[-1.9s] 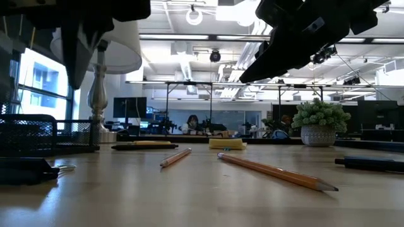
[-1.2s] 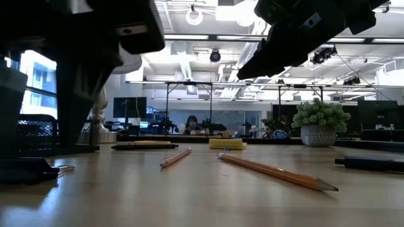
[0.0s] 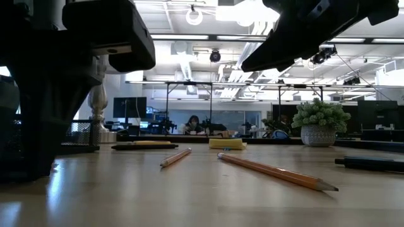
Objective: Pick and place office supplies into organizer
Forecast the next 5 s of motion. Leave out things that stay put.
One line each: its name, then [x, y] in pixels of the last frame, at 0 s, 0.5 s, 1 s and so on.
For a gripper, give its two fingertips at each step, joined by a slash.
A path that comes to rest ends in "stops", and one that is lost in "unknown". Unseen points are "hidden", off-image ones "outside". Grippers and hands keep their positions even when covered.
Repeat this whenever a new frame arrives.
black binder clip: [27, 170] [111, 77] [92, 26] [30, 32] [16, 57] [10, 79] hidden hidden hidden hidden hidden
robot's left gripper: [39, 180]/[3, 183] [130, 77]/[107, 83] [98, 33]/[85, 28] [38, 38]/[23, 37] [26, 66]/[20, 68] [12, 84]/[15, 89] [3, 89]/[8, 98] [46, 73]/[53, 78] [131, 53]/[134, 56] [168, 79]/[166, 81] [207, 52]/[205, 49]
robot's right gripper: [243, 69]/[242, 70] [243, 69]/[242, 71] [243, 69]/[242, 70] [235, 64]/[234, 65] [225, 63]/[223, 64] [222, 67]/[220, 68] [223, 71]/[221, 72] [224, 74]/[223, 75] [236, 100]/[236, 101] [261, 100]/[260, 102] [321, 110]/[319, 113]

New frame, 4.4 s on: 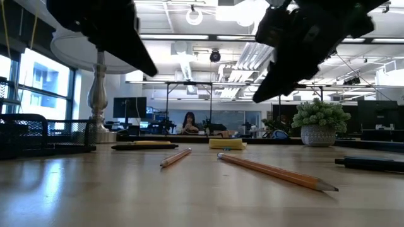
black click pen: [380, 165] [380, 165] [380, 165] [380, 165] [379, 162] [377, 157] [376, 153] [370, 130] [355, 152] [350, 161] [346, 160]
robot's left gripper: [158, 74]/[158, 75] [196, 65]/[194, 64] outside outside outside outside outside outside [211, 0]/outside [210, 3]/[210, 2] [210, 5]/[209, 4]
robot's right gripper: [255, 100]/[255, 102] [300, 105]/[299, 107] [344, 125]/[341, 129] [352, 134]/[346, 133] [368, 143]/[366, 141] [360, 171]/[358, 165] [355, 166]/[355, 164] [340, 111]/[339, 111] [325, 89]/[325, 89] [327, 142]/[328, 139] [332, 166]/[333, 162]

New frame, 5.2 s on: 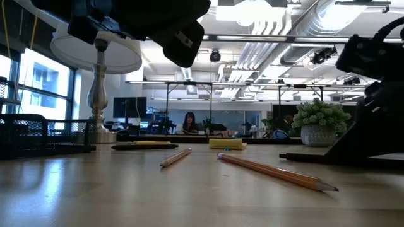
black click pen: [343, 160] [336, 160] [353, 113] [338, 24] hidden hidden hidden hidden hidden hidden hidden
robot's left gripper: [209, 5]/[209, 5] [209, 6]/[209, 6] outside outside outside outside outside outside outside outside outside
robot's right gripper: [328, 172]/[328, 170] [321, 166]/[322, 164] [311, 111]/[311, 111] [311, 19]/[311, 20] outside outside outside outside outside stops

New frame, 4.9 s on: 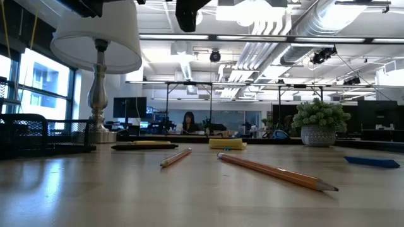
black click pen: hidden hidden hidden [189, 16] [79, 25] hidden hidden hidden hidden hidden hidden
robot's left gripper: outside outside outside outside outside outside outside outside outside [89, 28]/[82, 18] [149, 79]/[151, 77]
robot's right gripper: outside outside outside outside [265, 18]/[266, 21] [266, 26]/[268, 29] [266, 26]/[268, 29] [267, 26]/[268, 29] [267, 26]/[268, 30] [261, 30]/[263, 33] [262, 22]/[264, 27]

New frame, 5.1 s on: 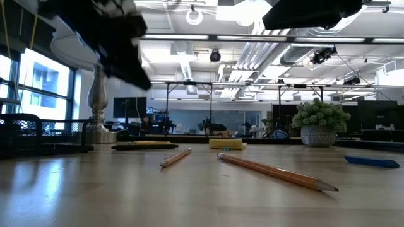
black pen: [145, 147] [145, 147] [145, 147] [145, 147] [151, 141] [163, 119] hidden hidden hidden hidden hidden
robot's left gripper: [149, 90]/[151, 88] [146, 137]/[148, 137] [145, 139]/[147, 140] [147, 151]/[148, 152] [152, 150]/[152, 150] [173, 97]/[173, 96] [188, 9]/[188, 8] outside outside outside [193, 13]/[191, 9]
robot's right gripper: [262, 23]/[264, 27] [256, 31]/[258, 35] [258, 34]/[259, 38] [258, 36]/[260, 39] [258, 35]/[260, 39] [268, 57]/[270, 58] [261, 3]/[261, 11] outside outside outside outside

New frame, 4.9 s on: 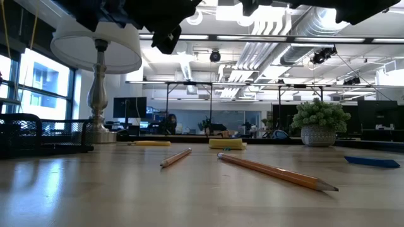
robot's left gripper: [193, 9]/[192, 7] [193, 29]/[184, 11] [135, 1]/outside outside outside outside outside outside outside [88, 3]/outside [99, 15]/[95, 9]
robot's right gripper: outside outside outside outside outside outside outside outside [68, 49]/[76, 53] [136, 110]/[138, 110] [201, 114]/[203, 115]

